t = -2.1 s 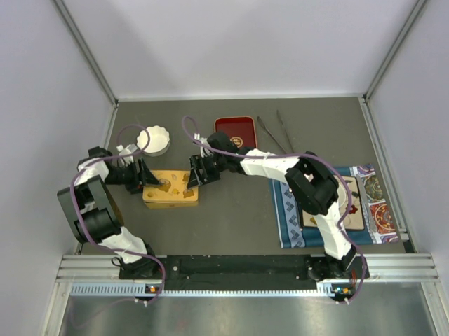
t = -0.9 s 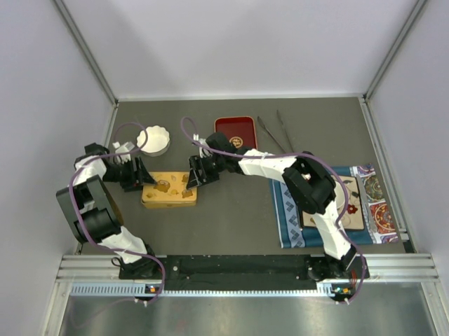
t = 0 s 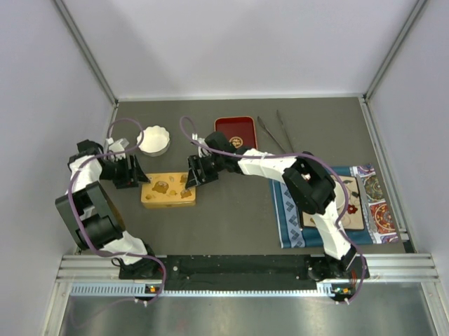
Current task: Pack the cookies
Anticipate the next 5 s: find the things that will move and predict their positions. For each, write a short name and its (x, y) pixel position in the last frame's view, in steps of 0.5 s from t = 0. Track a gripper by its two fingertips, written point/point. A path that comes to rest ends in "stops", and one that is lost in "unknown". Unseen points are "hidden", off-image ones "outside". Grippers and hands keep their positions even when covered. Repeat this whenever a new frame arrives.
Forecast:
robot's left gripper: (138, 185)/(150, 181) (135, 185)/(147, 182) (137, 188)/(148, 185) (141, 188)/(151, 185) (141, 188)/(151, 185) (142, 189)/(152, 187) (143, 188)/(150, 187) (145, 187)/(151, 186) (147, 186)/(152, 185) (149, 183)/(154, 183) (150, 183)/(153, 182)

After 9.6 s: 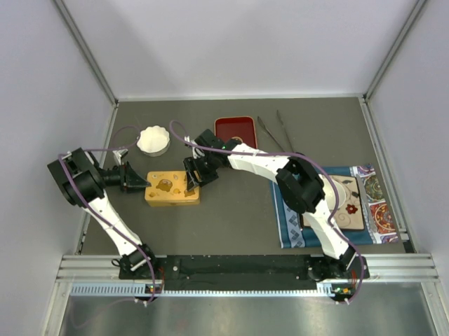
yellow cookie tin with bear-print lid: (173, 188) (172, 188) (176, 186) (181, 184) (187, 182) (192, 178) (192, 182) stops
robot's left gripper: (150, 187)/(151, 184) (149, 186)/(150, 184) (153, 183)/(153, 181) (162, 179)/(163, 178) (164, 178)/(164, 178) stops
robot's right gripper: (188, 190)/(199, 186) (188, 190)/(199, 186) (187, 190)/(202, 185) (195, 187)/(211, 182) (197, 185)/(213, 180) (199, 176)/(216, 171) (205, 182)/(217, 179) (204, 189)/(218, 185) (205, 181)/(220, 175) (207, 171)/(222, 166) (206, 173)/(221, 169)

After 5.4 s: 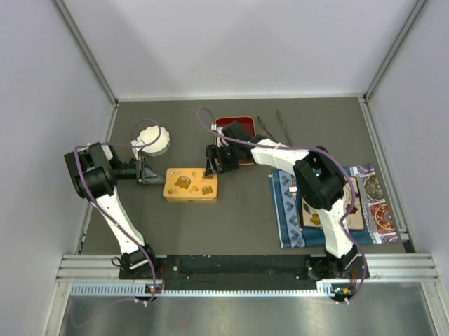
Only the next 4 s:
robot's left gripper: (165, 181)/(166, 181) (165, 181)/(165, 181) (164, 181)/(165, 181) (164, 181)/(164, 181) (160, 177)/(161, 177) (154, 163)/(158, 163) (142, 121)/(160, 124) (144, 107)/(167, 110) (143, 104)/(168, 108)
robot's right gripper: (206, 175)/(220, 172) (209, 175)/(216, 174) (209, 175)/(216, 174) (209, 178)/(220, 176) (210, 172)/(223, 167) (223, 144)/(242, 134) (292, 103)/(318, 101) (320, 89)/(352, 87) (323, 93)/(356, 91)

